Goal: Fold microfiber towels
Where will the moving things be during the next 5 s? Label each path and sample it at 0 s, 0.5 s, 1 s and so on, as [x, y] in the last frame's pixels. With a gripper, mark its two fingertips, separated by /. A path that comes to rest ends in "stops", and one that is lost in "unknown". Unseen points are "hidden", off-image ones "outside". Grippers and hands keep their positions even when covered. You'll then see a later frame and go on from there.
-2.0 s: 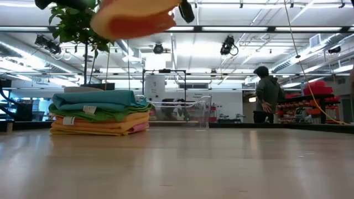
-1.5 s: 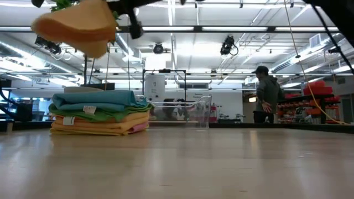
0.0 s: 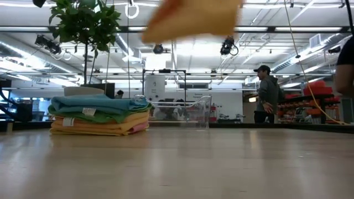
orange microfiber towel: [196, 10] [248, 74] [243, 119] [240, 129] [238, 131] stops
robot's left gripper: outside outside outside [109, 19]/[107, 18] [105, 43]/[104, 43] [108, 38]/[108, 38] [129, 90]/[116, 94] [167, 127]/[145, 143] [162, 141]/[155, 145] [160, 142]/[159, 143] [160, 142]/[159, 143]
robot's right gripper: outside outside [232, 123]/[233, 125] [216, 95]/[225, 102] [235, 110]/[235, 110] [190, 104]/[190, 104] [244, 84]/[244, 84] [292, 70]/[289, 79] [323, 89]/[302, 92] [297, 126]/[281, 120] [298, 155]/[291, 149]

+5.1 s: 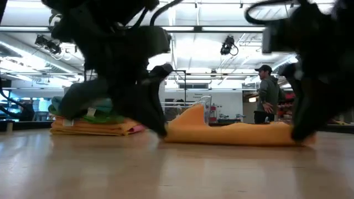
orange microfiber towel: [235, 131] [235, 30] [160, 34] [146, 43] [139, 51] [133, 66] [133, 66] [155, 63] [129, 79] [113, 83] [105, 88]
robot's left gripper: [163, 136]/[162, 137] [167, 14]/[166, 13] [139, 13]/[138, 12] [142, 36]/[141, 36] [155, 36]/[154, 36] [144, 61]/[143, 61] [142, 52]/[142, 52] [160, 48]/[160, 48] [138, 73]/[137, 73] [124, 83]/[123, 83] [112, 88]/[112, 88]
robot's right gripper: [297, 145]/[295, 143] outside outside [117, 5]/[117, 6] [143, 15]/[144, 16] [123, 43]/[123, 44] [120, 26]/[120, 26] [159, 18]/[159, 18] [116, 47]/[116, 47] [101, 54]/[101, 54] [96, 27]/[104, 41]

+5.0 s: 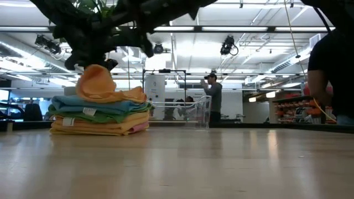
orange microfiber towel: [105, 88] [107, 90] [109, 92] [108, 92] [105, 91] [102, 90] [95, 92] stops
robot's left gripper: [112, 88]/[112, 88] [111, 80]/[105, 81] [111, 82]/[102, 84] [123, 65]/[112, 64] [129, 81]/[129, 81] [111, 96]/[111, 96] [94, 77]/[94, 77] [82, 61]/[84, 59] [76, 71]/[84, 63] [72, 88]/[81, 81] [74, 88]/[82, 81]
robot's right gripper: [96, 27]/[104, 41] [113, 42]/[122, 54] [131, 72]/[141, 78] [148, 84]/[148, 84] [177, 77]/[177, 77] [202, 57]/[203, 57] [187, 52]/[188, 53] [134, 61]/[142, 74] [128, 76]/[140, 92] [128, 86]/[140, 102] [128, 79]/[140, 95]

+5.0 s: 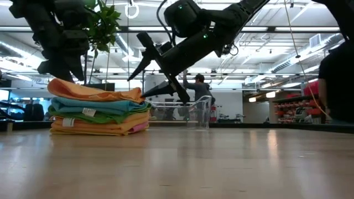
robot's left gripper: [74, 88]/[82, 81] [76, 91]/[84, 85] [78, 90]/[87, 84] [78, 91]/[87, 84] [76, 92]/[84, 86] [76, 92]/[84, 85] [76, 92]/[84, 85] [69, 95]/[82, 86] [74, 113]/[90, 100] [71, 128]/[89, 115] [72, 132]/[89, 121]
robot's right gripper: [128, 79]/[140, 95] [129, 84]/[140, 100] [130, 85]/[141, 100] [124, 90]/[134, 104] [125, 94]/[130, 99] [129, 91]/[129, 92] [129, 89]/[134, 94] [138, 66]/[153, 80] [130, 84]/[151, 101] [120, 110]/[142, 127] [116, 116]/[137, 134]

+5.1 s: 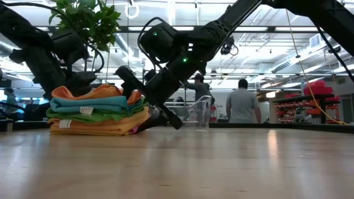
orange microfiber towel: [95, 93] [98, 84] [100, 74] [103, 65] [120, 33] [158, 46] [183, 61] [178, 75] [178, 74] [178, 73] [182, 70]
stack of folded colourful towels: [98, 116] [102, 108] [105, 100] [108, 93] [126, 61] [161, 67] [183, 80] [180, 92] [180, 94] stops
robot's left gripper: [72, 133]/[89, 122] [77, 137]/[90, 129] [86, 132]/[89, 129] [103, 104]/[106, 100] [121, 66]/[124, 62] [153, 64]/[156, 61] [169, 77]/[172, 74] [167, 90]/[170, 87] [158, 102]/[162, 100] [155, 104]/[159, 103] [166, 91]/[169, 88]
robot's right gripper: [116, 115]/[136, 133] [117, 117]/[135, 132] [125, 122]/[128, 125] [132, 92]/[135, 95] [146, 64]/[149, 67] [171, 63]/[174, 65] [189, 77]/[191, 78] [188, 86]/[190, 88] [185, 99]/[187, 100] [190, 101]/[192, 102] [194, 92]/[196, 93]

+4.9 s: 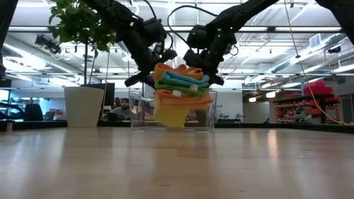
orange microfiber towel: [178, 72] [187, 69] [177, 82] [171, 86] [165, 90] [166, 90] [166, 91] [168, 92] [170, 94] [165, 93] [158, 91]
stack of folded colourful towels: [181, 96] [181, 96] [175, 105] [171, 107] [167, 109] [168, 109] [168, 109] [169, 110] [171, 111] [166, 110] [159, 110]
clear plastic bin: [173, 111] [173, 111] [173, 111] [170, 111] [168, 111] [168, 111] [168, 111] [168, 111] [168, 111] [165, 111] [160, 111]
robot's left gripper: [162, 94]/[166, 92] [169, 87]/[173, 85] [152, 93]/[167, 87] [141, 55]/[155, 43] [136, 49]/[149, 38] [143, 47]/[150, 39] [153, 79]/[155, 78] [157, 91]/[160, 90] [161, 95]/[164, 95] [157, 94]/[158, 94] [149, 91]/[150, 90]
robot's right gripper: [192, 94]/[194, 95] [193, 87]/[193, 88] [185, 90]/[186, 91] [181, 102]/[182, 102] [178, 94]/[179, 94] [190, 68]/[192, 72] [229, 39]/[233, 47] [241, 44]/[246, 53] [239, 44]/[244, 53] [198, 65]/[199, 66] [177, 91]/[177, 91]

